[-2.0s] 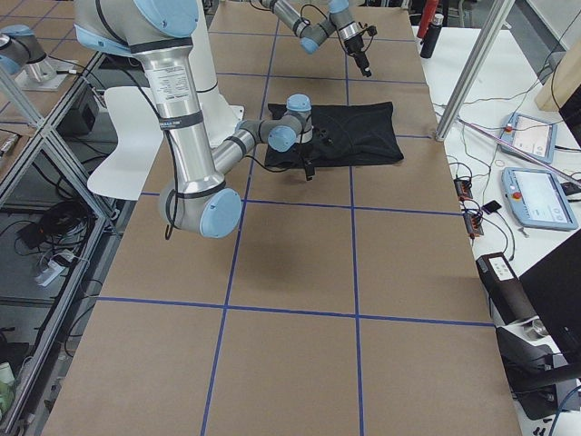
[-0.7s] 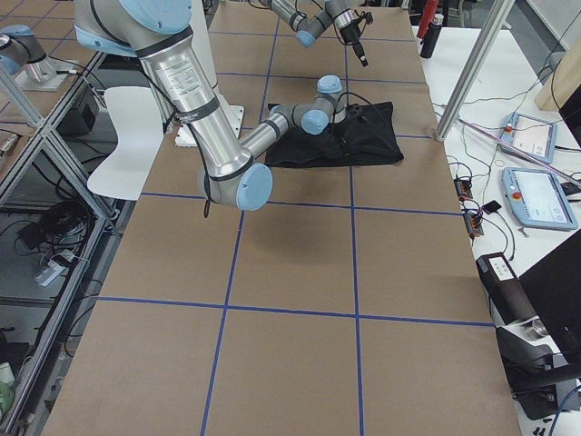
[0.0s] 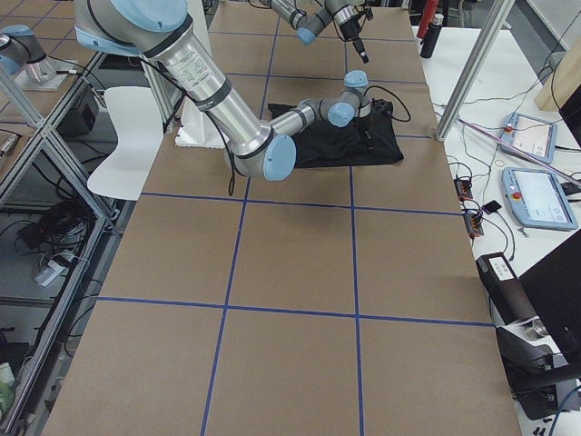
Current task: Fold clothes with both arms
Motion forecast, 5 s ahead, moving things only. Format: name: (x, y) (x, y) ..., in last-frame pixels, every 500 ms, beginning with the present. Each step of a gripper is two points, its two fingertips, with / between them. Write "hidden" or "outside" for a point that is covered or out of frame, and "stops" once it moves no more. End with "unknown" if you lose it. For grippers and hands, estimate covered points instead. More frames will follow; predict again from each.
robot's left gripper: (366, 63)/(366, 62) (366, 63)/(366, 62) (366, 63)/(366, 62) (366, 63)/(366, 62) (366, 63)/(366, 63) (359, 63)/(360, 61) (321, 69)/(324, 64) (284, 88)/(288, 84) (275, 100)/(280, 99) (272, 106)/(276, 106) (271, 107)/(275, 107)
robot's right gripper: (362, 140)/(369, 151) (365, 148)/(367, 151) (369, 151)/(370, 152) (372, 160)/(373, 161) (371, 153)/(378, 164) (365, 135)/(372, 152) (344, 127)/(346, 148) (329, 120)/(327, 142) stops

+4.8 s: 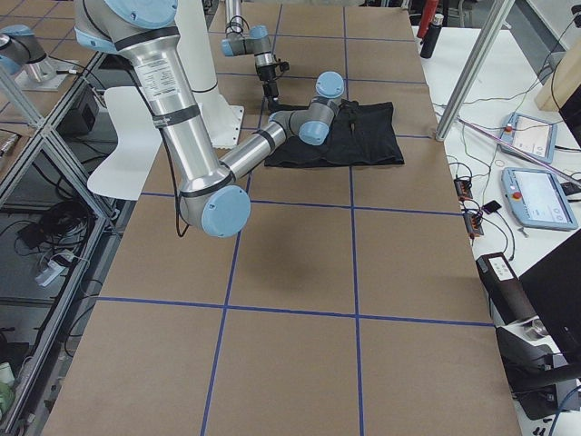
robot's left gripper: (271, 107)/(276, 107) (272, 108)/(275, 108) (274, 107)/(274, 107) (272, 99)/(272, 99) stops
robot's right gripper: (326, 118)/(323, 140) (326, 118)/(323, 140) (326, 120)/(322, 142) (310, 129)/(304, 150) (290, 143)/(283, 163) (279, 144)/(271, 162) (275, 147)/(267, 165) (273, 150)/(265, 168) stops

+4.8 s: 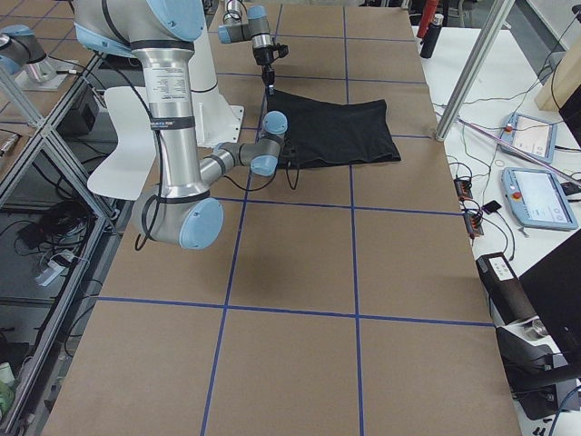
black shirt: (329, 133) (328, 132) (328, 132) (323, 131) (312, 131) (308, 130) (307, 129) (316, 130) (326, 130) (335, 131) (337, 132)
robot's left gripper: (271, 95)/(271, 95) (273, 94)/(273, 94) (273, 93)/(273, 93) (272, 92)/(272, 92) (263, 87)/(263, 87) (252, 82)/(252, 82) (272, 74)/(272, 74) (315, 81)/(315, 81) (349, 80)/(349, 80) (356, 89)/(356, 89) (367, 94)/(367, 94)
robot's right gripper: (271, 153)/(265, 168) (270, 155)/(266, 164) (267, 159)/(267, 159) (264, 153)/(263, 154) (248, 144)/(248, 144) (236, 130)/(236, 130) (260, 128)/(260, 129) (297, 129)/(297, 130) (334, 137)/(334, 137) (347, 145)/(346, 146) (347, 145)/(347, 146)

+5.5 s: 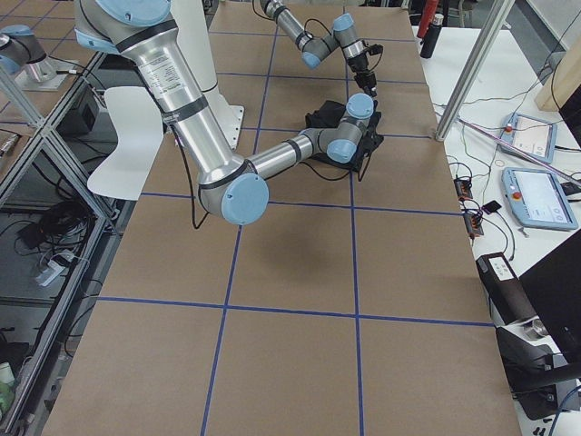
robot's left gripper: (369, 97)/(373, 96) (364, 82)/(372, 81) (348, 59)/(352, 58) (339, 47)/(341, 48) (339, 40)/(340, 41) stops
robot's right gripper: (351, 146)/(347, 150) (361, 129)/(348, 146) (356, 113)/(347, 133) (344, 106)/(342, 124) (328, 100)/(333, 113) (322, 99)/(330, 107) (318, 106)/(324, 112) (315, 109)/(320, 114) (313, 113)/(318, 117) (315, 114)/(316, 115) (316, 111)/(317, 111)

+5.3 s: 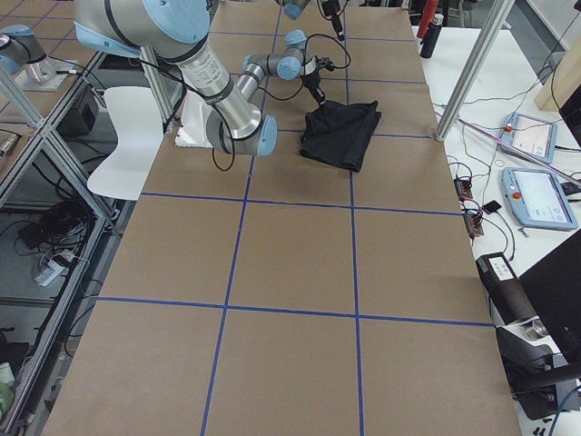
black shirt: (339, 134) (342, 138) (345, 141) stops
robot's left gripper: (340, 40)/(341, 41) (341, 40)/(342, 41) (342, 40)/(343, 41) (342, 41)/(344, 41) (342, 39)/(343, 40) (351, 25)/(350, 29) (360, 8)/(357, 16) (361, 4)/(358, 14) (354, 1)/(350, 13) outside/(342, 2) outside
robot's right gripper: (321, 108)/(321, 108) (340, 121)/(340, 121) (361, 147)/(361, 147) (366, 155)/(366, 155) (371, 151)/(379, 159) (381, 161)/(390, 179) (371, 178)/(379, 199) (371, 195)/(377, 216) (367, 213)/(371, 235) (360, 225)/(361, 251) (345, 256)/(347, 286)

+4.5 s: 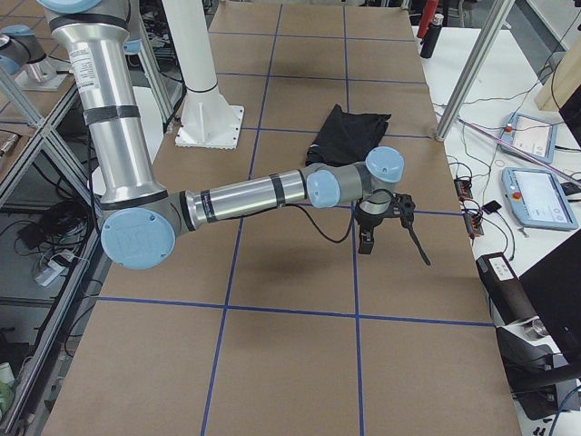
robot's left gripper: outside/(342, 2) outside outside stops
robot's right gripper: (360, 225)/(361, 252) (345, 256)/(346, 286) (330, 274)/(331, 306) (325, 279)/(326, 311) (325, 280)/(326, 312) (331, 282)/(331, 315) stops

